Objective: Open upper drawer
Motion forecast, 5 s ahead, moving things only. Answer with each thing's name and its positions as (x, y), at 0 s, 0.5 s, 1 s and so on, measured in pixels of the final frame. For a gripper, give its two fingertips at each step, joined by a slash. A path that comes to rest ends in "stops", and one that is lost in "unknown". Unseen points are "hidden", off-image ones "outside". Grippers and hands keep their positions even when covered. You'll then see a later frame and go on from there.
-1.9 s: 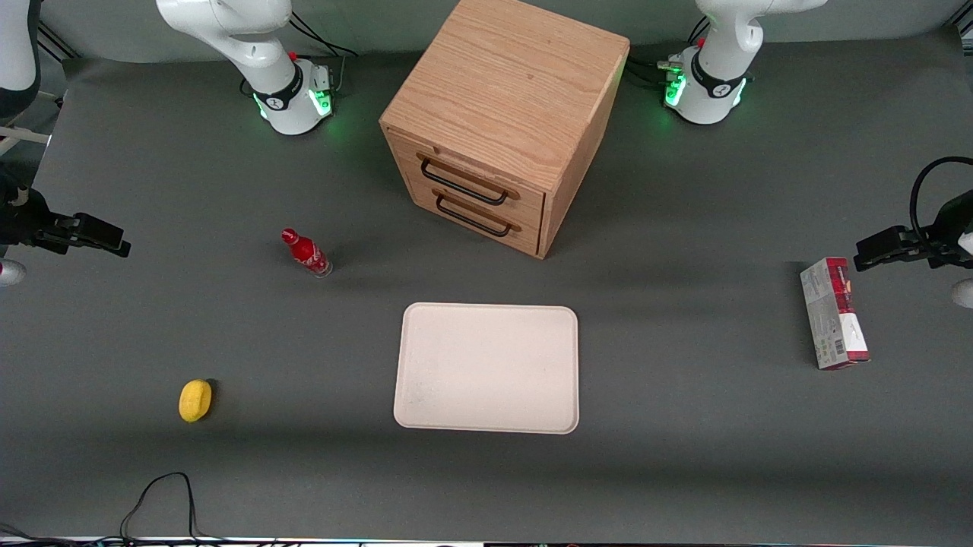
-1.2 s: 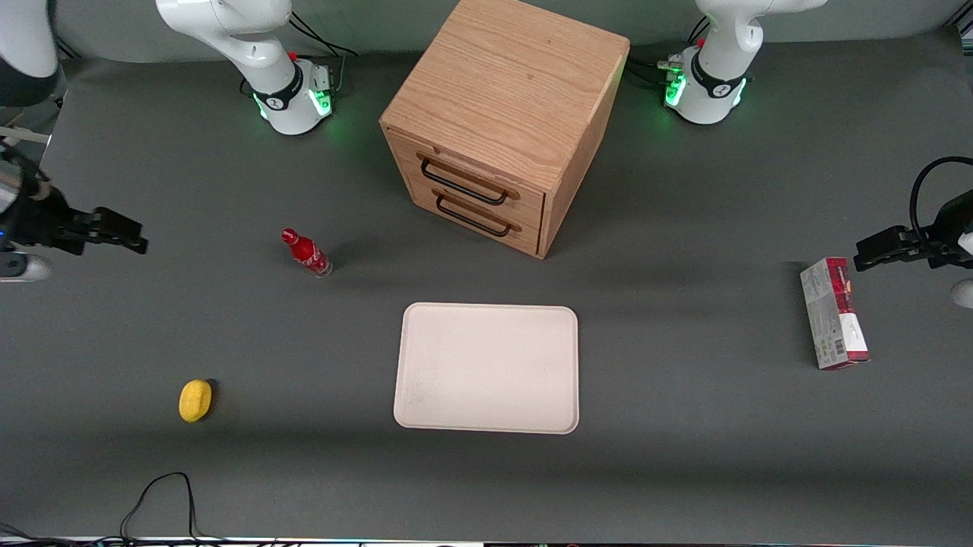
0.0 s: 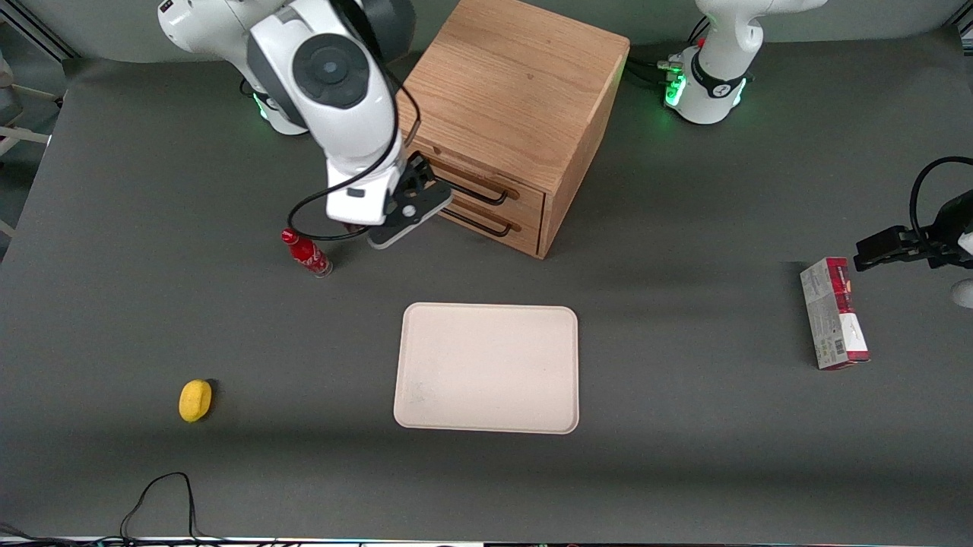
upper wooden drawer with black handle: (496, 125) (496, 125) (496, 125) (496, 125) (496, 125) (496, 125) (495, 125) (491, 132) (487, 139) (480, 151) (470, 170)
gripper: (371, 227)/(416, 196) (407, 217)/(442, 178) (428, 204)/(455, 161) (422, 205)/(446, 158) (429, 216)/(453, 171) (435, 221)/(457, 178) (436, 225)/(458, 183) (435, 228)/(458, 187) (430, 237)/(453, 197) (415, 257)/(441, 218) (404, 276)/(431, 237)

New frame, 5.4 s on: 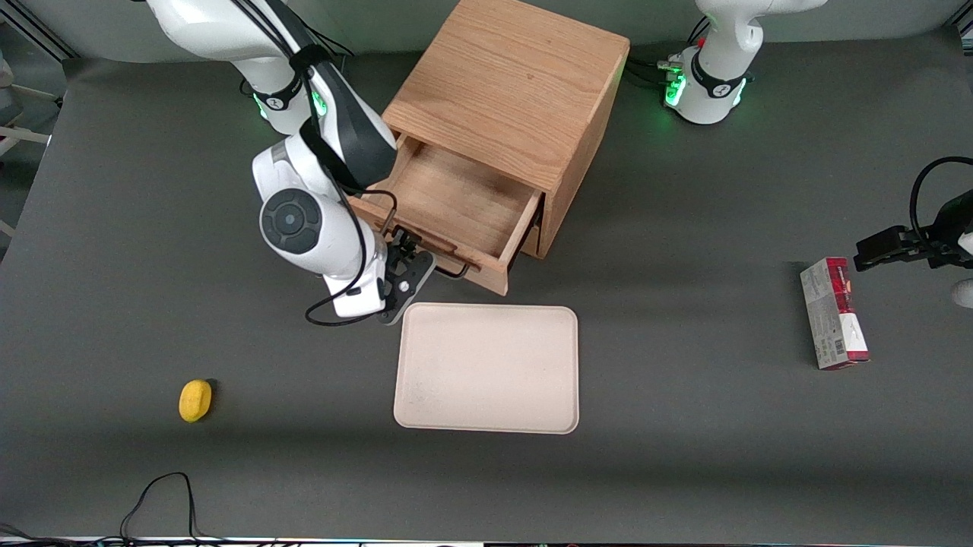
upper wooden drawer with black handle: (461, 187) (456, 196) (453, 202) (445, 214) (439, 226) (435, 235) stops
gripper: (386, 296)/(414, 257) (382, 305)/(410, 265) (382, 314)/(412, 275) (379, 331)/(410, 292) (366, 345)/(399, 307) (360, 351)/(393, 314) (357, 354)/(391, 317) (346, 357)/(385, 319) (288, 313)/(337, 279) (170, 282)/(231, 259) (83, 269)/(145, 257)

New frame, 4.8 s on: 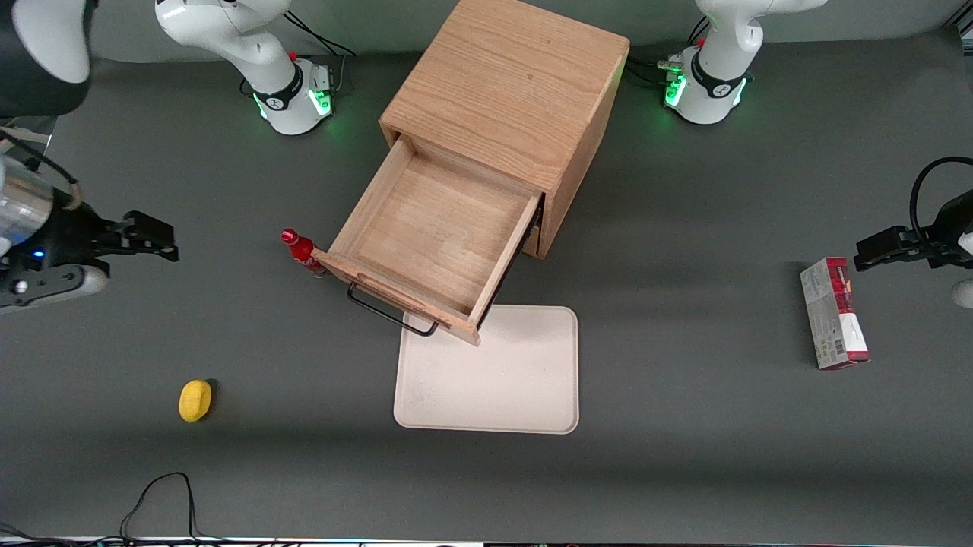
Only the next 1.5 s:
gripper: (111, 272)/(174, 256) (58, 259)/(116, 250) stops

